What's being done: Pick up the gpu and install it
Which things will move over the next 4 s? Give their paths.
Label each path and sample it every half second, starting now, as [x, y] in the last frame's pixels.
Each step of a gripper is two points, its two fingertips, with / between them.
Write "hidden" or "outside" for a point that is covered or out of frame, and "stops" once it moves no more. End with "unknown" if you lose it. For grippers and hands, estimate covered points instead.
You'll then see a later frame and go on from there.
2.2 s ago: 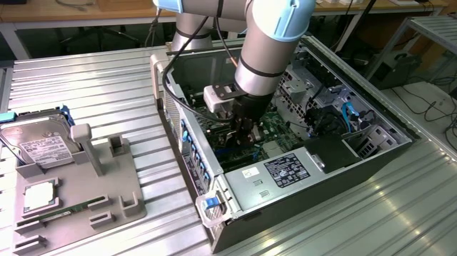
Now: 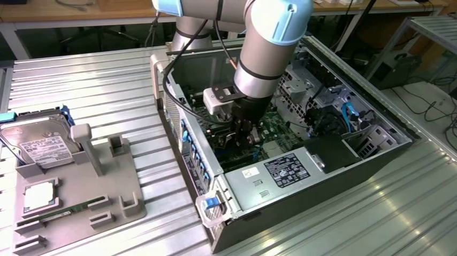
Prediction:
gripper: [231, 141]/[234, 148] [231, 142]/[234, 148] [231, 143]/[234, 149] [230, 143]/[234, 149] [231, 140]/[235, 149] [232, 136]/[237, 144] [234, 131]/[239, 140] [236, 124]/[241, 133] [237, 123]/[242, 131]

